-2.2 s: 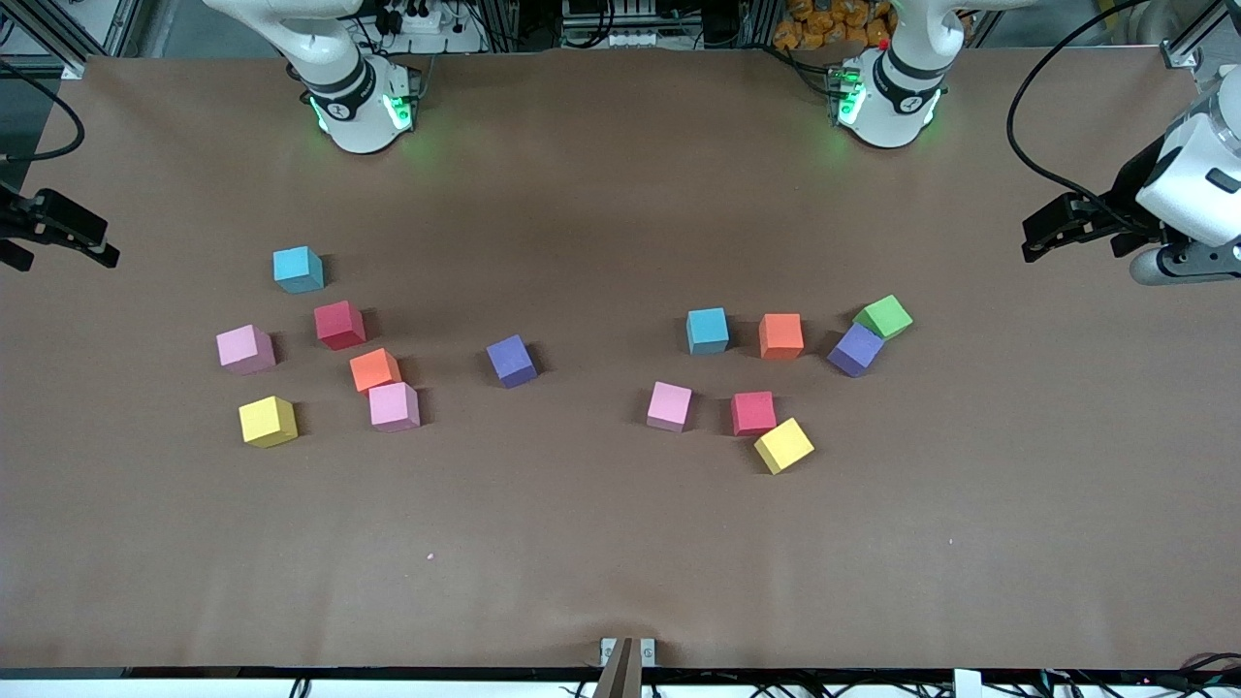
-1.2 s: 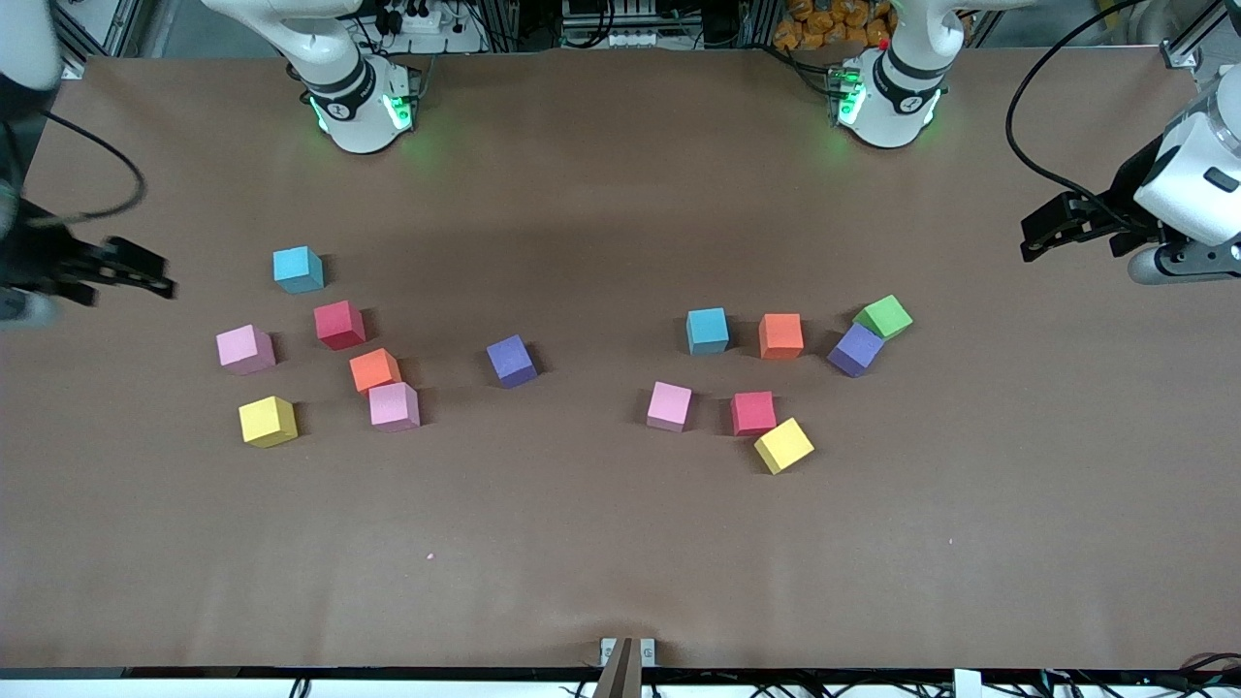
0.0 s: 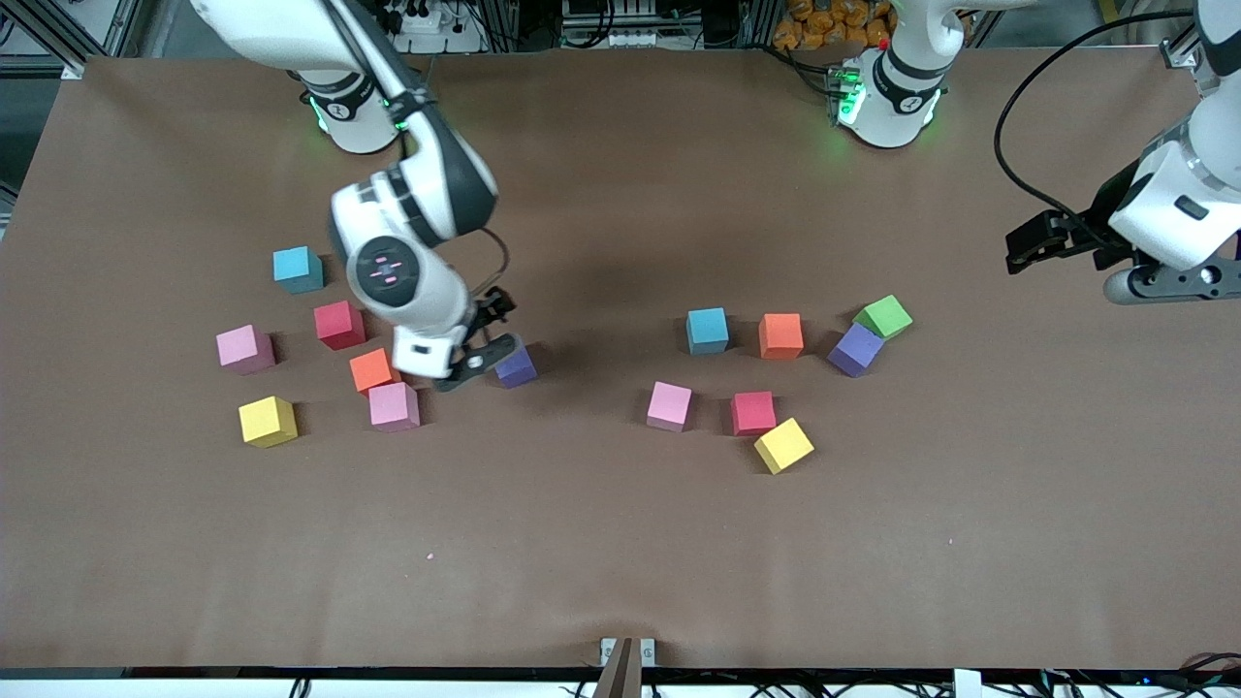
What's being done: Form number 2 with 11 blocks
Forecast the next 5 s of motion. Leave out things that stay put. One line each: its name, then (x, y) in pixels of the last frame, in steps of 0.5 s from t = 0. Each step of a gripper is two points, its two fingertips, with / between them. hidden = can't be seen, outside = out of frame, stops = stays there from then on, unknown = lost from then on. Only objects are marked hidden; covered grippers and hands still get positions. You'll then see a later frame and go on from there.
robot's left gripper: (1012, 269)/(1091, 264) (947, 310)/(1021, 311) (840, 328)/(906, 331) (742, 334)/(801, 329) (700, 334)/(754, 330) (687, 336)/(738, 331) (682, 337)/(731, 332) (687, 335)/(717, 330) (655, 294)/(682, 288) (617, 231)/(644, 227) (605, 198)/(632, 197)
robot's right gripper: (454, 348)/(501, 318) (492, 359)/(530, 322) (493, 360)/(531, 325) (489, 365)/(529, 333) (484, 369)/(526, 342) (477, 380)/(521, 357) (477, 385)/(522, 363) (479, 381)/(524, 359) (487, 377)/(514, 363) (479, 366)/(507, 351) (457, 335)/(480, 314)

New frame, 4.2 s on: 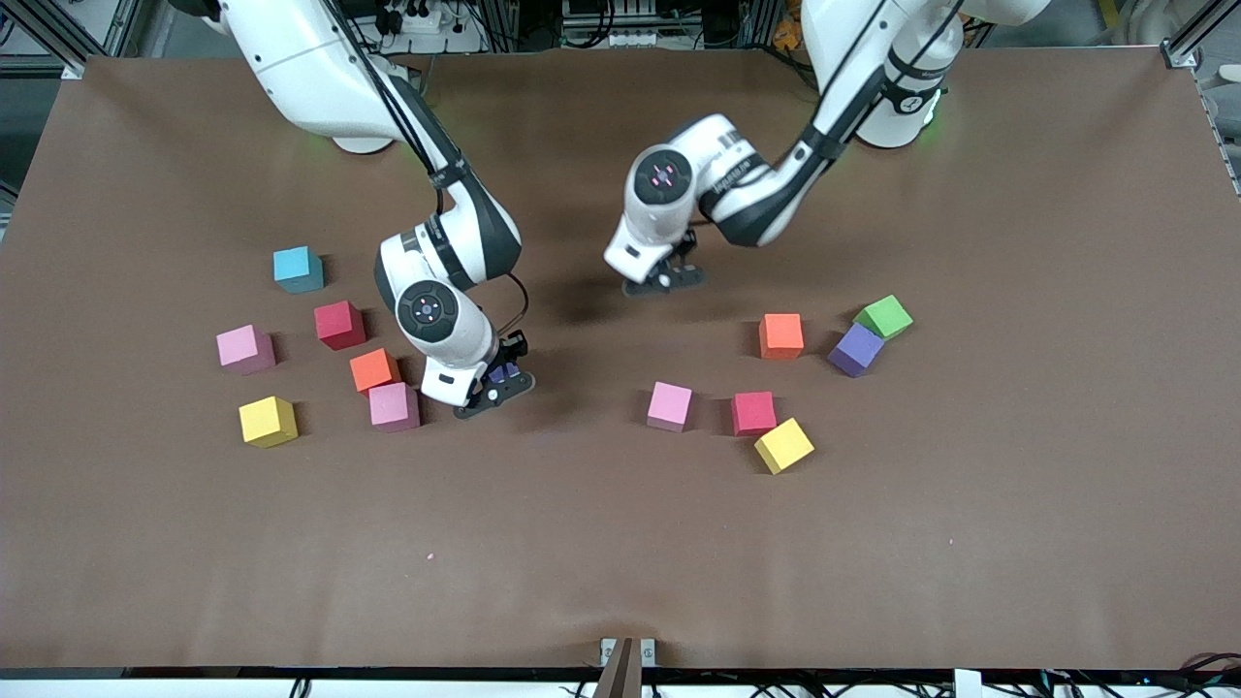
purple block: (500, 372) hidden hidden hidden hidden hidden (531, 239) (568, 211) (583, 208) stops
robot's left gripper: (635, 265)/(663, 260) (610, 210)/(638, 208) (609, 201)/(636, 200) (611, 204)/(637, 202) (602, 207)/(648, 203) (631, 239)/(681, 227) (725, 322)/(775, 302) (830, 365)/(885, 362) (843, 372)/(898, 384) (867, 375)/(921, 391) (864, 369)/(917, 385)
robot's right gripper: (482, 375)/(510, 361) (472, 355)/(499, 337) (443, 320)/(464, 297) (418, 308)/(434, 281) (419, 308)/(432, 280) (443, 300)/(452, 271) (527, 256)/(526, 228) (569, 224)/(564, 199) (584, 220)/(581, 195) stops

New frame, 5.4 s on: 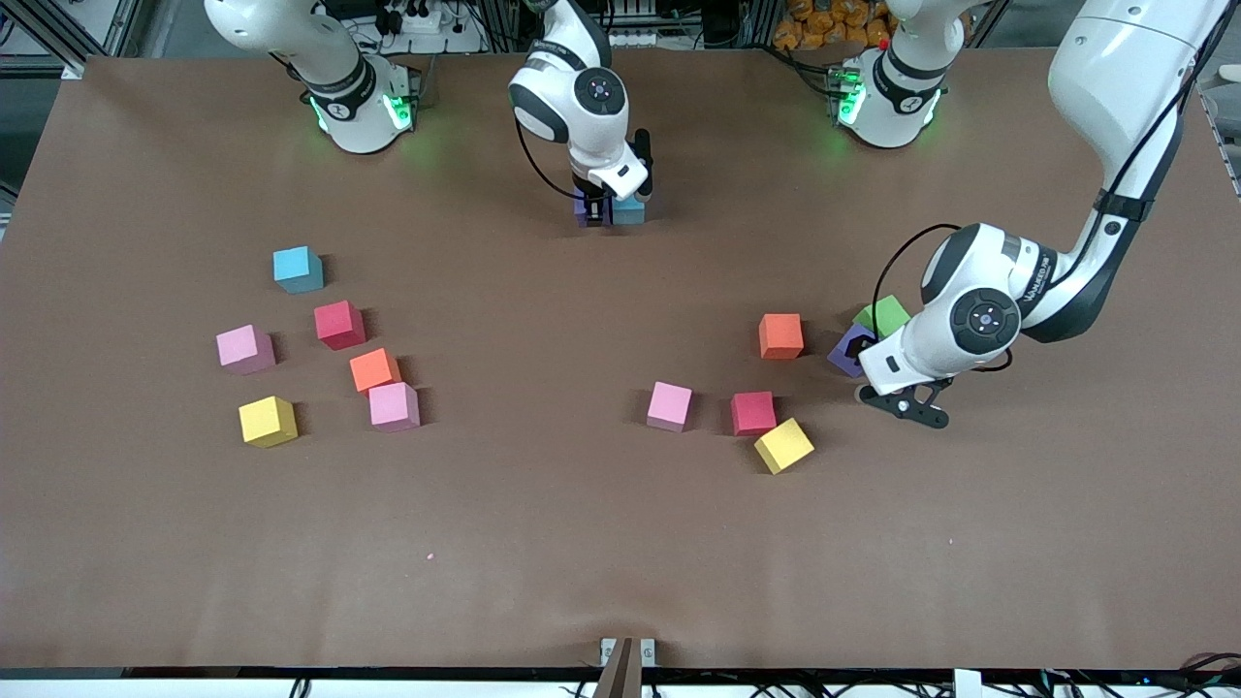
purple block: (855, 349) (855, 349) hidden hidden hidden hidden (729, 268) (689, 227) (672, 207) stops
robot's left gripper: (860, 362)/(912, 379) (851, 343)/(899, 366) (839, 335)/(885, 360) (834, 332)/(878, 358) (843, 341)/(869, 357) (826, 330)/(852, 350) (747, 268)/(767, 291) (676, 204)/(691, 227) (669, 191)/(682, 212) stops
robot's right gripper: (592, 221)/(590, 195) (592, 223)/(591, 193) (592, 221)/(590, 178) (583, 219)/(584, 174) (515, 286)/(533, 240) (399, 359)/(442, 324) (352, 388)/(403, 374) (341, 413)/(393, 406) (366, 412)/(417, 406) (364, 414)/(415, 408) (377, 414)/(409, 410)

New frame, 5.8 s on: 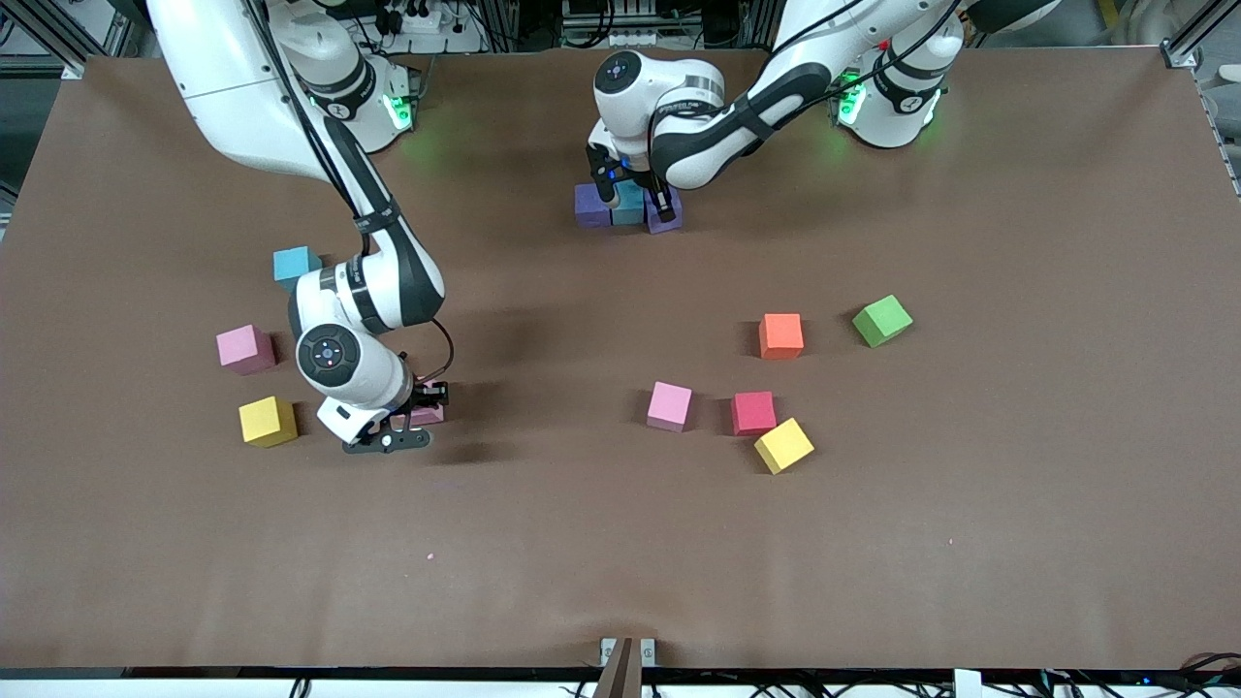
pink block: (421, 401) (425, 398) (427, 396) (427, 396) (427, 396) (427, 396) (444, 389) (468, 380) (501, 366) (568, 335) hidden
robot's left gripper: (660, 196)/(668, 218) (661, 190)/(668, 212) (661, 185)/(667, 207) (660, 184)/(666, 205) (657, 183)/(662, 205) (653, 181)/(660, 209) (651, 173)/(662, 212) (654, 151)/(675, 188) (695, 210)/(734, 243) (790, 321)/(847, 340) (773, 372)/(833, 385)
robot's right gripper: (403, 407)/(433, 404) (408, 401)/(438, 399) (409, 400)/(439, 398) (409, 401)/(439, 399) (409, 402)/(439, 400) (409, 402)/(439, 400) (410, 402)/(440, 400) (424, 392)/(454, 390) (480, 372)/(510, 369) (565, 319)/(594, 316) (626, 256)/(654, 252)

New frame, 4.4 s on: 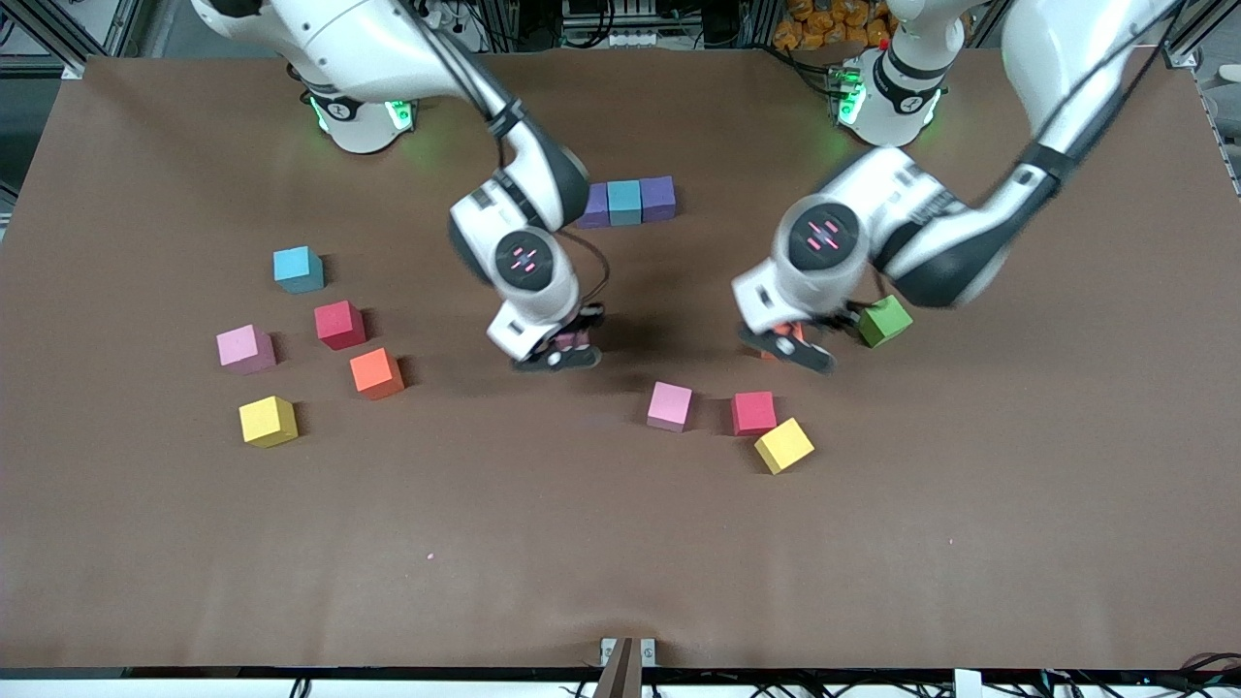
pink block: (568, 335) hidden hidden hidden hidden hidden hidden hidden (661, 229) stops
robot's left gripper: (777, 306)/(833, 327) (787, 366)/(847, 380) (706, 395)/(763, 403) (648, 400)/(702, 404) (639, 401)/(691, 404) (640, 401)/(687, 403) (666, 422)/(699, 422) (707, 427)/(740, 425) (741, 408)/(774, 403) (733, 391)/(765, 384) (715, 372)/(745, 362)
robot's right gripper: (552, 329)/(582, 326) (616, 266)/(645, 262) (649, 236)/(677, 232) (649, 240)/(676, 236) (649, 240)/(676, 236) (647, 235)/(674, 231) (644, 235)/(677, 230) (643, 234)/(689, 228) (626, 250)/(675, 247) (553, 309)/(605, 307) (427, 372)/(482, 363)

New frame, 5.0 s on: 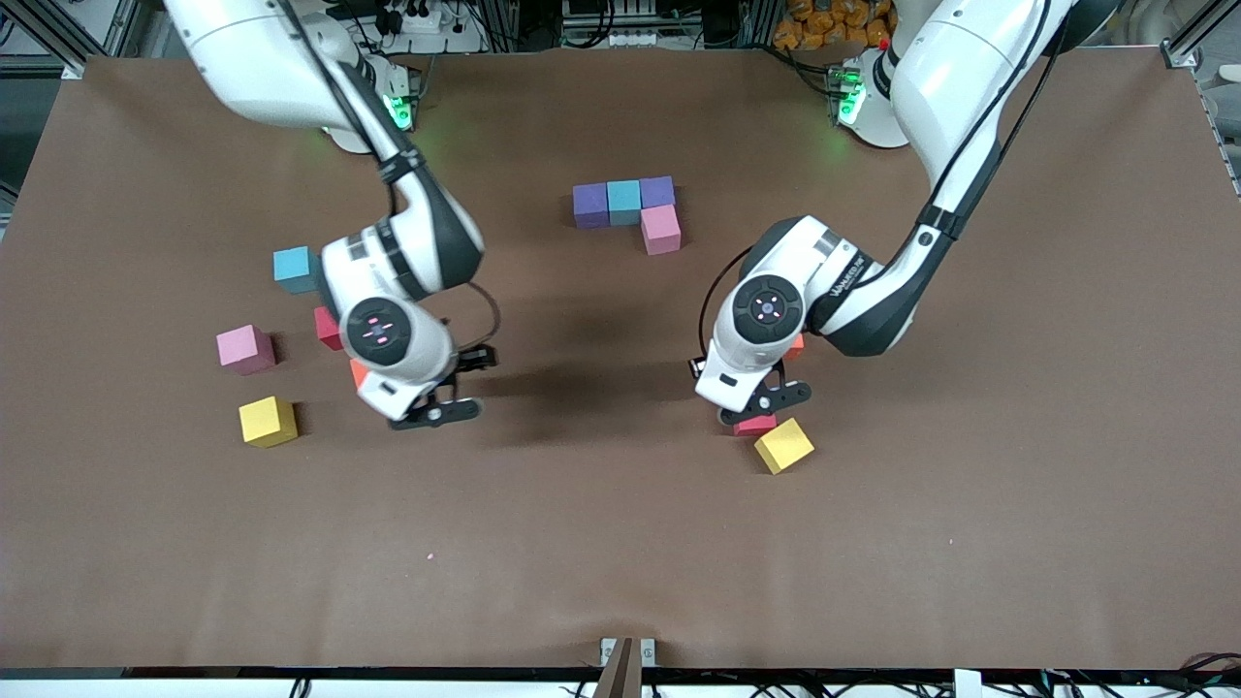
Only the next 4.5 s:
pink block: hidden hidden hidden hidden (674, 294) (666, 283) (661, 269) stops
orange block: (376, 372) hidden (376, 372) (376, 372) (376, 372) (376, 372) (381, 374) (403, 375) (425, 376) (456, 370)
robot's left gripper: (715, 372)/(745, 362) (691, 352)/(719, 341) (678, 341)/(704, 329) (668, 324)/(694, 314) (656, 294)/(684, 286) (649, 282)/(677, 276) (648, 268)/(675, 264) stops
robot's right gripper: (427, 372)/(482, 363) (383, 388)/(433, 367) (366, 399)/(412, 370) (353, 397)/(399, 370) (349, 397)/(397, 374) (351, 385)/(398, 363) (348, 382)/(393, 361) (359, 379)/(388, 366) (393, 383)/(417, 363) (441, 377)/(459, 352)

